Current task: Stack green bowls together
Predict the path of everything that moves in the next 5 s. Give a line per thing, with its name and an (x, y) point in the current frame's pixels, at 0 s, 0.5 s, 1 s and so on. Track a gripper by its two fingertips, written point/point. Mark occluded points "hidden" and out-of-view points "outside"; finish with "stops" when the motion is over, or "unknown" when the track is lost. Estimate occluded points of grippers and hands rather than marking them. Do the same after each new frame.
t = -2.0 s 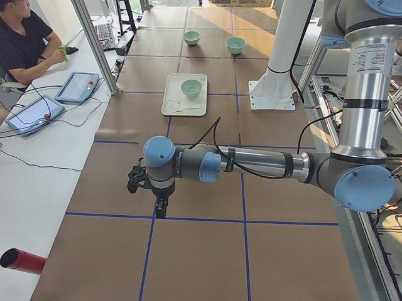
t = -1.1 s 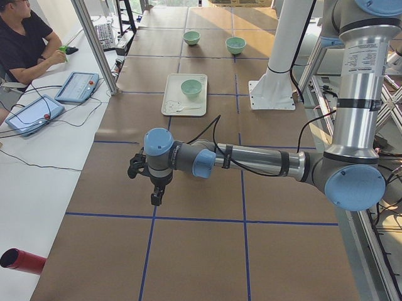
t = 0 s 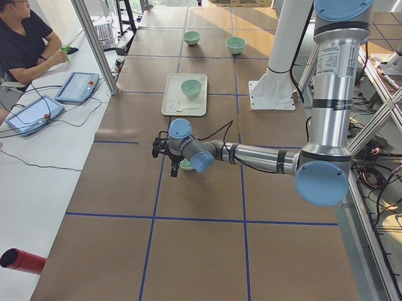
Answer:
green bowl: (187, 162) (187, 162) (186, 159) (182, 148) (178, 137) (174, 126) (169, 115) (173, 103) (180, 92) (185, 89) (190, 86)
green bowl: (192, 38) (192, 38) (192, 38) (192, 38) (192, 38) (192, 38) (192, 38) (191, 36) (189, 34) (187, 30) (184, 28)
robot's left gripper: (174, 175)/(177, 158) (179, 173)/(181, 159) (181, 172)/(183, 163) (184, 166)/(184, 165) (183, 152)/(183, 151) (175, 132)/(175, 132) (173, 124)/(172, 123) (174, 113)/(173, 112) (183, 99)/(183, 98) (190, 90)/(189, 89) (191, 90)/(191, 90)
robot's right gripper: (200, 7)/(199, 3) (198, 6)/(197, 2) (197, 7)/(196, 3) (193, 9)/(192, 5) (186, 17)/(186, 13) (187, 31)/(187, 27) (190, 36)/(191, 32) (191, 36)/(191, 35) (190, 31)/(190, 31) (187, 27)/(187, 27) (185, 26)/(185, 26)

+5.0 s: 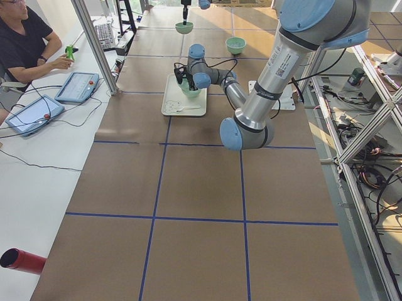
green bowl: (184, 28) (184, 28) (184, 33) (186, 47) (187, 60) (190, 69) (192, 77) (191, 81) stops
robot's left gripper: (191, 90)/(191, 90) (194, 89)/(193, 89) (194, 93)/(191, 86) (185, 96)/(182, 84) (173, 105)/(173, 92) (166, 115)/(167, 101) (166, 117)/(167, 104) (165, 118)/(167, 104) (163, 119)/(164, 106) (154, 135)/(158, 121) (154, 170)/(160, 153)
robot's right gripper: (185, 26)/(185, 26) (185, 26)/(185, 26) (184, 28)/(184, 28) (183, 40)/(183, 40) (186, 58)/(186, 58) (190, 69)/(190, 69) (191, 74)/(191, 73) (191, 77)/(193, 73) (187, 65)/(189, 59) (188, 41)/(187, 35) (192, 20)/(190, 14)

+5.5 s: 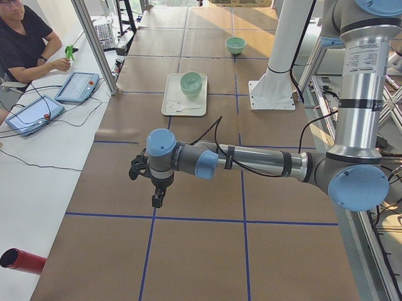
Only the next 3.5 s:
robot's left gripper: (160, 205)/(167, 185) (166, 220)/(172, 199) (169, 224)/(174, 202) (169, 222)/(173, 199) stops

